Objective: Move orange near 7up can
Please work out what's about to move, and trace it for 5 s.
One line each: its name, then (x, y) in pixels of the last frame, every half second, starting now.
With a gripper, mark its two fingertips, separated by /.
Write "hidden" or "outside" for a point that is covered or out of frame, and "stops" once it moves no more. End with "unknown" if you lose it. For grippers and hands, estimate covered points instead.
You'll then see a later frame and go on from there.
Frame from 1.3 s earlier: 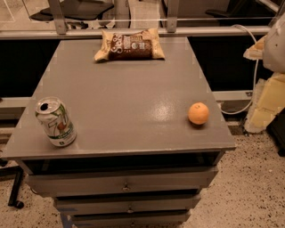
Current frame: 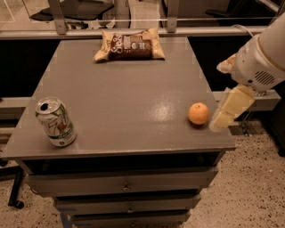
orange: (199, 114) (199, 114) (199, 114) (197, 112) (191, 107) (185, 102) (162, 101) (132, 102) (106, 108) (96, 113) (85, 118)
robot gripper: (213, 129)/(218, 67) (206, 131)/(212, 76) (198, 133)/(206, 85) (191, 131)/(200, 91) (185, 122)/(192, 91) (179, 112)/(184, 90) (156, 110)/(162, 91) (126, 111)/(132, 92) (101, 118)/(107, 98) (90, 123)/(96, 102) (80, 129)/(86, 107)

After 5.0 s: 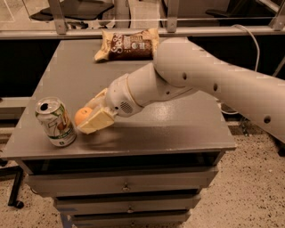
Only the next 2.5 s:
robot gripper: (80, 129)/(86, 107) (80, 135)/(88, 103) (80, 140)/(91, 100) (88, 142)/(99, 94) (111, 136)/(119, 86) (126, 132)/(133, 81)

